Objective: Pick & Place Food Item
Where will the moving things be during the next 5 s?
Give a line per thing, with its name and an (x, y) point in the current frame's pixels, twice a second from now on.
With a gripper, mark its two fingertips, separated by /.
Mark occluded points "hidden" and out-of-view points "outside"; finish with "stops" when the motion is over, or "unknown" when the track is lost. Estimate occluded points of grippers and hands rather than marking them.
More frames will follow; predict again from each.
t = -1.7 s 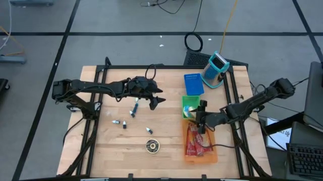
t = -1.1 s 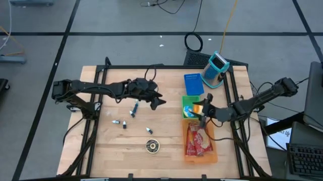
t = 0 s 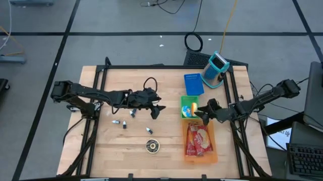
tape roll with orange label: (194, 109) (194, 105) (194, 104) (193, 103) (191, 103) (188, 103) stops
robot's left gripper: (161, 99)/(166, 107) (161, 98)/(165, 106) (161, 98)/(165, 106) (161, 97)/(165, 105) (161, 97)/(165, 105) (161, 97)/(165, 105) (157, 125)/(155, 135) (149, 138)/(148, 148) (146, 141)/(146, 152) (150, 140)/(148, 151) (153, 148)/(150, 158)
robot's right gripper: (195, 112)/(197, 109) (193, 120)/(193, 115) (192, 109)/(194, 104) (199, 104)/(203, 100) (191, 105)/(195, 102) (185, 106)/(188, 102) (186, 112)/(187, 107) (183, 115)/(183, 109) (184, 120)/(183, 114) stops

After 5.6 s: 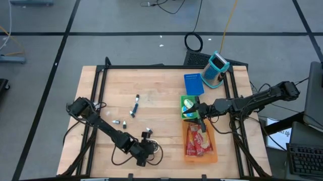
cream tape roll with black label: (152, 146) (151, 132) (166, 123) (171, 118) (171, 117) (171, 119) (170, 122) (170, 123) (184, 104) (193, 98) (192, 102)
robot's left gripper: (154, 148)/(153, 152) (153, 134)/(153, 137) (166, 126)/(166, 129) (172, 118)/(172, 121) (172, 118)/(172, 121) (171, 120)/(171, 122) (171, 120)/(171, 123) (171, 107)/(172, 113) (159, 89)/(162, 97) (156, 92)/(160, 99) (156, 92)/(160, 98)
robot's right gripper: (184, 120)/(183, 113) (184, 120)/(183, 113) (184, 120)/(183, 114) (181, 118)/(181, 111) (174, 120)/(174, 113) (172, 120)/(172, 112) (173, 124)/(172, 120) (173, 124)/(172, 123) (183, 106)/(184, 106) (195, 99)/(196, 98) (194, 103)/(194, 102)

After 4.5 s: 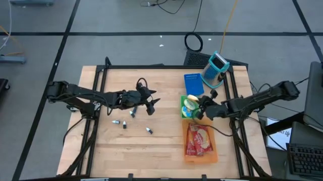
cream tape roll with black label: (193, 98) (192, 102) (191, 103) (192, 106) stops
robot's left gripper: (156, 92)/(160, 99) (156, 92)/(160, 98) (156, 92)/(160, 98) (156, 92)/(160, 98) (152, 96)/(156, 102) (117, 115)/(122, 121) (109, 116)/(112, 123) (112, 118)/(113, 124) (113, 120)/(114, 124) (115, 120)/(116, 124) (116, 121)/(116, 124)
robot's right gripper: (195, 99)/(196, 98) (194, 103)/(194, 102) (193, 107)/(194, 104) (192, 115)/(194, 110) (192, 111)/(193, 106) (191, 107)/(192, 102) (191, 108)/(192, 102) stops

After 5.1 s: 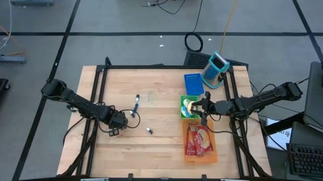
robot's left gripper: (116, 121)/(116, 123) (124, 119)/(125, 122) (155, 120)/(155, 123) (163, 127)/(163, 130) (164, 126)/(164, 128) (164, 127)/(163, 129) (163, 128)/(163, 130) (163, 129)/(162, 130) stops
robot's right gripper: (190, 109)/(191, 104) (189, 108)/(190, 103) (182, 115)/(182, 109) (171, 122)/(170, 116) (163, 131)/(161, 122) (162, 129)/(161, 125) (162, 127)/(162, 124) (164, 130)/(163, 123) (164, 133)/(162, 127) stops

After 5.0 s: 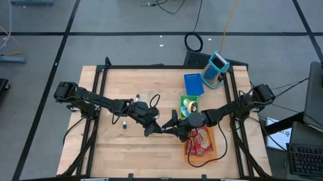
small dark bottle with white cap: (163, 129) (163, 130) (163, 129) (163, 128) (172, 110) (187, 89) (196, 86) (197, 86) (197, 90) stops
robot's left gripper: (162, 131)/(162, 132) (162, 131)/(162, 133) (163, 128)/(163, 130) (165, 123)/(164, 127) (161, 107)/(161, 115) (152, 99)/(153, 106) (140, 89)/(141, 95) (140, 89)/(142, 95) (141, 97)/(142, 103) (120, 119)/(125, 121) (119, 126)/(126, 127)
robot's right gripper: (163, 132)/(162, 128) (163, 132)/(162, 129) (163, 131)/(163, 129) (164, 131)/(163, 129) (171, 111)/(171, 109) (190, 87)/(191, 85) (197, 86)/(198, 84) (195, 84)/(198, 81) (190, 88)/(192, 82) (189, 92)/(191, 86) (189, 92)/(191, 86)

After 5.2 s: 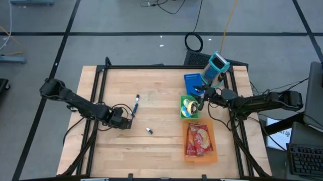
small dark bottle with white cap: hidden hidden hidden hidden hidden hidden (152, 116) (156, 118) (160, 121) (163, 123) (164, 124)
robot's left gripper: (119, 126)/(126, 127) (115, 129)/(123, 129) (115, 129)/(123, 129) (119, 128)/(122, 128) (120, 126)/(122, 127) (133, 119)/(134, 120) (153, 116)/(153, 118) (156, 124)/(155, 125) (157, 125)/(157, 126) (163, 129)/(162, 130) (163, 126)/(162, 127)
robot's right gripper: (189, 92)/(191, 86) (189, 92)/(191, 87) (189, 92)/(191, 87) (189, 92)/(191, 87) (189, 92)/(191, 87) (187, 98)/(189, 92) (175, 111)/(175, 103) (164, 118)/(163, 111) (163, 123)/(161, 116) (164, 124)/(162, 117) (165, 128)/(163, 122)

